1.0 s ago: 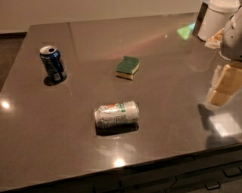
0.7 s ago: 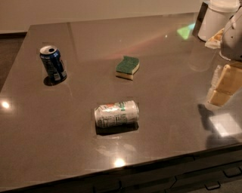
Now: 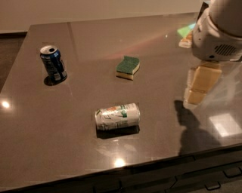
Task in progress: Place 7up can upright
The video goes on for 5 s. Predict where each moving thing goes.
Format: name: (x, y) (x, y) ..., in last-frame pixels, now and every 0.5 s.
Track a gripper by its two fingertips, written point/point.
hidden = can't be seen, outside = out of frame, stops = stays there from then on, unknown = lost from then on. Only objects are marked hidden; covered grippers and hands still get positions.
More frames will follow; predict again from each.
white and silver 7up can: (118, 117) (117, 115) (117, 115) (117, 115) (117, 116) (117, 116) (117, 116) (117, 115) (116, 110) (110, 104) (102, 100)
robot gripper with yellow fingers: (189, 106)/(181, 44) (169, 113)/(157, 52) (154, 124)/(140, 61) (139, 135)/(126, 69) (130, 142)/(117, 76) (124, 147)/(112, 83) (119, 139)/(112, 96) (115, 128)/(113, 106) (113, 122)/(111, 100) (107, 115)/(106, 94) (98, 110)/(98, 90)

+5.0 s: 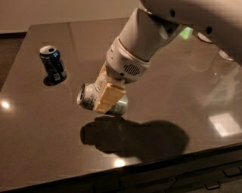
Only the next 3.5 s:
white and silver 7up can: (102, 100) (97, 98) (93, 98) (91, 99) (91, 100) (92, 101) (92, 104) (92, 106)
robot gripper with yellow fingers: (98, 110)/(98, 90) (92, 108)/(93, 87) (88, 107)/(90, 85) (87, 107)/(89, 84) (88, 108)/(89, 85) (90, 110)/(90, 85) (93, 117)/(92, 83) (96, 124)/(93, 81)

